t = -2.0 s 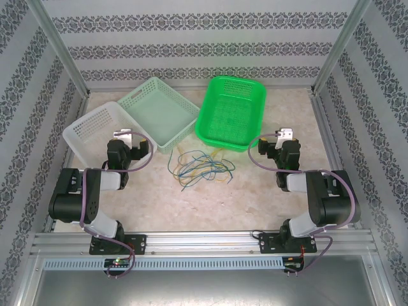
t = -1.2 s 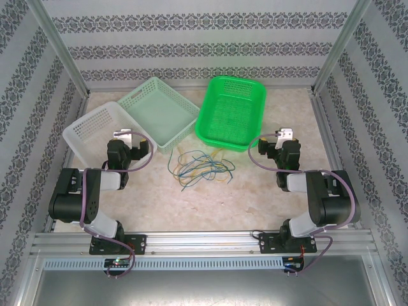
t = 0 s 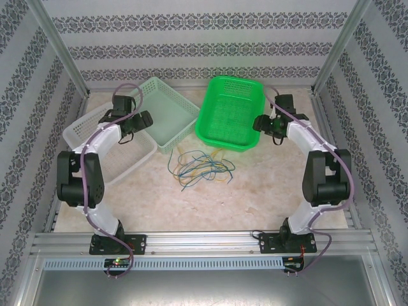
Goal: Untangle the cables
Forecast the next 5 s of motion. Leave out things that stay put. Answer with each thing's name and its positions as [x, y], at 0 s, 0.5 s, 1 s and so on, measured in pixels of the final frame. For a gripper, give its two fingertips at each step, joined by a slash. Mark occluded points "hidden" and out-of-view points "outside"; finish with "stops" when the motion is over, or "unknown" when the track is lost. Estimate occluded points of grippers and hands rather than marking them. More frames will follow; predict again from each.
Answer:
white plastic basket: [110, 143] [112, 142] [111, 138] [125, 124] [135, 118] stops
pale green basket: [159, 115] [161, 114] [164, 113] [183, 113] [194, 113] stops
bright green basket: [231, 113] [238, 115] [258, 119] stops
yellow cable: [203, 168] [203, 168] [203, 168] [203, 168] [203, 168] [203, 168] [203, 168] [203, 168] [203, 167] [205, 158] [205, 154]
robot's left gripper: [130, 128]/[148, 120] [137, 130]/[150, 124] [140, 131]/[148, 128] [154, 125]/[160, 124] [160, 125]/[172, 124] [149, 123]/[170, 121] [148, 127]/[169, 125] [148, 127]/[169, 125] [148, 129]/[169, 127] [176, 129]/[194, 134] [196, 131]/[211, 142]
robot's right gripper: [257, 126]/[269, 130] [263, 133]/[267, 134] [277, 138]/[292, 142] [278, 133]/[295, 138] [245, 153]/[259, 153] [221, 156]/[234, 153] [211, 152]/[223, 149] [214, 149]/[215, 149] [215, 141]/[215, 140] [214, 127]/[215, 127] [221, 120]/[222, 119]

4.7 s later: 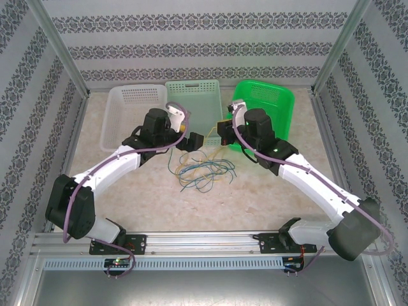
yellow cable: [205, 155] [205, 153] [203, 144] [200, 133] [199, 124] [201, 118] [204, 114] [217, 107] [243, 112] [254, 115] [254, 119]
robot's left gripper: [187, 129]/[203, 138] [204, 138]/[217, 148] [210, 131]/[210, 132] [211, 108]/[212, 108] [211, 95]/[211, 95] [210, 87]/[210, 87] [207, 87]/[211, 87] [183, 105]/[204, 108] [183, 130]/[203, 135] [181, 130]/[201, 135] [179, 140]/[200, 144]
robot's right gripper: [218, 124]/[218, 124] [220, 119]/[221, 119] [231, 115]/[232, 115] [231, 119]/[247, 119] [226, 130]/[243, 127] [203, 135]/[220, 129] [201, 122]/[201, 122] [223, 99]/[223, 99] [242, 90]/[242, 90] [253, 115]/[254, 115] [251, 110]/[266, 117]

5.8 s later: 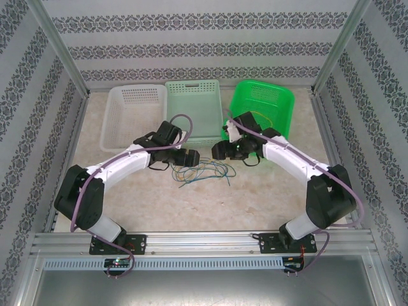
short blue cable: [217, 170] [217, 170] [214, 165] [208, 155] [206, 157] [205, 167] [205, 168] [205, 169] [207, 183] stops
green cable: [198, 166] [198, 166] [197, 165] [195, 162] [195, 163] [194, 165] [194, 166] [194, 166] [198, 178] [194, 181] [190, 184]
robot's left gripper: [179, 159]/[197, 161] [179, 163]/[196, 164] [179, 166]/[196, 166] [181, 157]/[197, 159] [180, 152]/[197, 154] [176, 157]/[193, 155] [183, 159]/[193, 157] [186, 157]/[194, 155] [188, 157]/[194, 155] [185, 158]/[192, 156] [177, 157]/[187, 154]
robot's right gripper: [214, 155]/[226, 155] [211, 170]/[224, 169] [212, 173]/[213, 173] [210, 157]/[210, 157] [207, 162]/[208, 162] [201, 169]/[202, 168] [201, 173]/[202, 172] [202, 172]/[203, 172] [201, 178]/[207, 173] [203, 178]/[213, 171] [200, 183]/[204, 180]

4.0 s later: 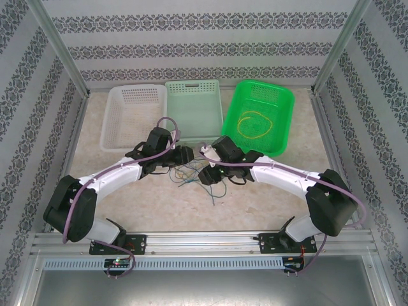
short blue cable: [207, 183] [207, 184] [207, 185] [205, 175] [200, 157] [193, 150] [188, 151] [186, 149] [187, 149] stops
green cable: [198, 178] [193, 181] [189, 184] [189, 179] [191, 172] [191, 168] [190, 170] [188, 174] [187, 174] stops
robot's left gripper: [188, 157]/[194, 155] [184, 158]/[192, 156] [177, 157]/[187, 154] [171, 154]/[181, 151] [169, 149]/[180, 146] [178, 143]/[190, 140] [191, 142]/[196, 140] [194, 140]/[195, 140] [193, 141]/[194, 141] [194, 139]/[195, 139] [186, 142]/[199, 137]
robot's right gripper: [201, 178]/[207, 173] [203, 178]/[213, 171] [200, 183]/[204, 180] [203, 173]/[204, 173] [205, 153]/[205, 153] [198, 155]/[198, 155] [192, 158]/[193, 158] [192, 160]/[195, 158] [191, 165]/[201, 159] [192, 168]/[199, 163] [195, 163]/[196, 162]

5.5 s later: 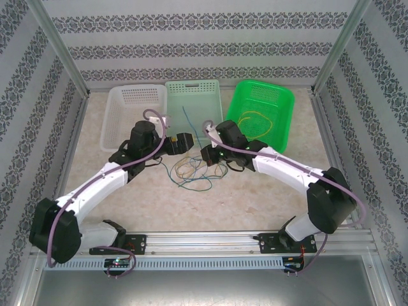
short blue cable: [198, 136] [221, 120] [208, 115] [201, 112] [200, 115] [200, 119] stops
green cable: [183, 175] [183, 175] [183, 175] [183, 175] [183, 175] [183, 175] [183, 173] [179, 157] [188, 143] [180, 143] [170, 134]
robot's left gripper: [176, 139]/[193, 139] [195, 167]/[209, 171] [200, 180]/[213, 186] [205, 183]/[218, 190] [205, 184]/[218, 191] [208, 183]/[221, 188] [215, 178]/[216, 179] [204, 144]/[204, 144] [202, 121]/[202, 120] [189, 113]/[190, 113] [166, 111]/[179, 111]
robot's right gripper: [202, 154]/[203, 154] [223, 137]/[223, 137] [209, 116]/[210, 116] [202, 119]/[204, 120] [201, 122]/[210, 124] [210, 121]/[220, 123] [217, 129]/[228, 131] [213, 143]/[224, 143] [193, 148]/[204, 143] [191, 142]/[191, 142] [182, 139]/[182, 139]

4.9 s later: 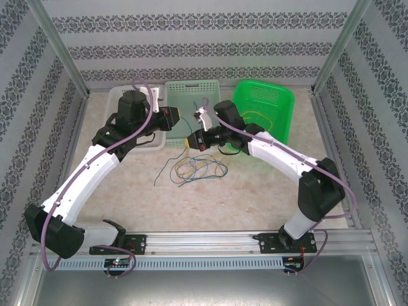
green cable: [175, 144] [153, 96] [147, 112] [143, 123] [141, 128] stops
long blue cable: [198, 168] [198, 168] [198, 168] [198, 168] [198, 168] [198, 168] [198, 168] [198, 169] [197, 168] [197, 164] [198, 159]
robot's left gripper: [177, 112]/[179, 112] [135, 104]/[161, 105] [121, 115]/[148, 114] [123, 120]/[148, 118] [127, 127]/[152, 125] [151, 149]/[171, 150] [180, 170]/[195, 172] [183, 166]/[198, 167] [182, 165]/[197, 165] [180, 159]/[194, 159] [183, 152]/[196, 151]
robot's right gripper: [186, 143]/[186, 143] [166, 107]/[166, 107] [160, 108]/[160, 108] [152, 118]/[157, 122] [147, 107]/[157, 114] [173, 114]/[184, 119] [210, 165]/[221, 167] [206, 172]/[214, 173] [204, 167]/[205, 167] [203, 148]/[204, 148] [208, 136]/[208, 136]

